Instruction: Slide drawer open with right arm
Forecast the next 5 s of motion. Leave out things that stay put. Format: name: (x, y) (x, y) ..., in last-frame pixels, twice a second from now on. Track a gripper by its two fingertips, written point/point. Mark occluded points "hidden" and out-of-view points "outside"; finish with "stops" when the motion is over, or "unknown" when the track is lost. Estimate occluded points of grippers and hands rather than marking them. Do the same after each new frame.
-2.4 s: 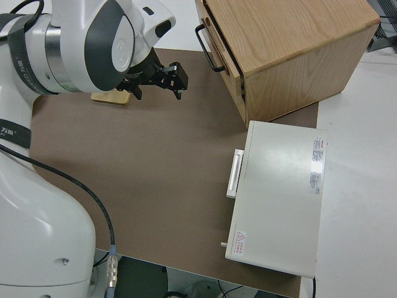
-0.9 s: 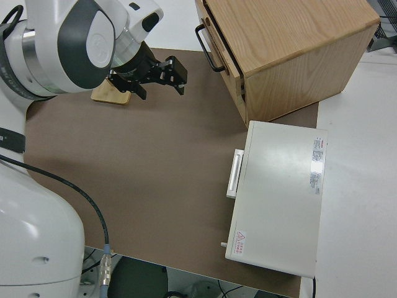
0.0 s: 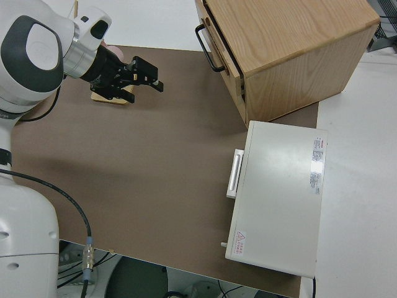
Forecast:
robot's right gripper: (162, 89)/(135, 100) (150, 87)/(132, 103) (147, 81)/(135, 101) (147, 86)/(141, 107) (146, 85)/(147, 106) (146, 76)/(151, 98) (145, 69)/(152, 91) (145, 64)/(153, 87) (150, 66)/(158, 88) (153, 65)/(161, 87) (159, 59)/(168, 81)

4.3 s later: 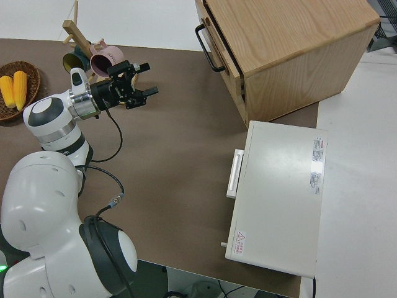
robot's right gripper: (150, 66)/(158, 88) (156, 62)/(164, 84) (168, 56)/(176, 78) (183, 52)/(189, 75) (192, 48)/(197, 71) (198, 44)/(203, 67) (210, 38)/(214, 60) (213, 39)/(216, 61) (213, 41)/(215, 56) (208, 45)/(209, 51) (208, 45)/(209, 50)

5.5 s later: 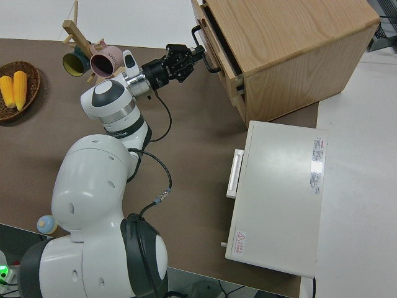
wooden drawer with black handle: (254, 39) (239, 45) (223, 51) (209, 56) (198, 60) (193, 62) (191, 63) (189, 64) stops
small green carton: hidden hidden hidden (201, 70) (190, 74) (186, 76) (183, 77) (181, 78) stops
robot's right gripper: (197, 50)/(198, 54) (177, 58)/(178, 62) (165, 63)/(166, 67) (156, 66)/(157, 70) (145, 71)/(146, 75) (140, 72)/(141, 77) (135, 75)/(136, 79) (135, 75)/(136, 79) (135, 74)/(136, 80) (124, 60)/(130, 81) (122, 64)/(126, 85)

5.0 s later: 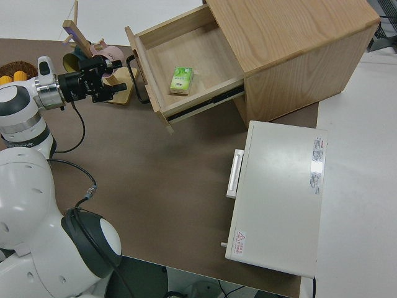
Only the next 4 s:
robot's right gripper: (122, 64)/(126, 85) (118, 66)/(117, 86) (122, 69)/(113, 87) (127, 75)/(109, 89) (142, 84)/(114, 90) (154, 91)/(121, 92) (170, 97)/(136, 96) (183, 101)/(148, 99) (176, 105)/(141, 103)

